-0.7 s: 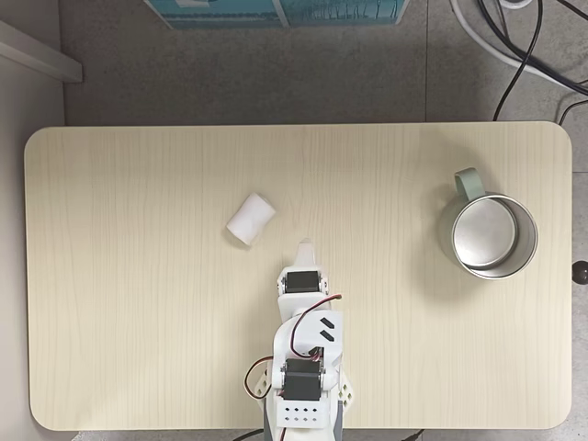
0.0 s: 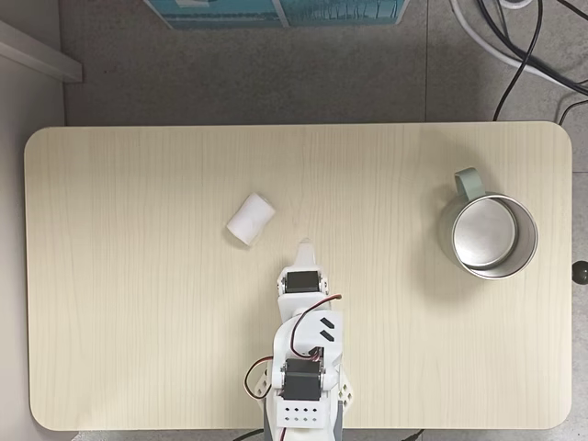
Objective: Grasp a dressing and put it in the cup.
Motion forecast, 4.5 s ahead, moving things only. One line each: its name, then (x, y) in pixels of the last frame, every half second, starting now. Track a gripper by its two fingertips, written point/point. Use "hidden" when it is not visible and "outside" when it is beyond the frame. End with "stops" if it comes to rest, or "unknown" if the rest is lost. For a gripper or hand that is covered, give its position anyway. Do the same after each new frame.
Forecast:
white gauze roll: (251, 220) (251, 220) (251, 220) (251, 220) (251, 220) hidden hidden hidden (439, 234) (488, 232)
white robot gripper: (306, 238)/(306, 242) (286, 231)/(287, 235) (266, 224)/(269, 228) (248, 215)/(255, 223) (241, 207)/(259, 227) (239, 212)/(261, 232) (252, 208)/(271, 225) (316, 196)/(327, 217) (445, 220)/(435, 245) (495, 219)/(482, 243)

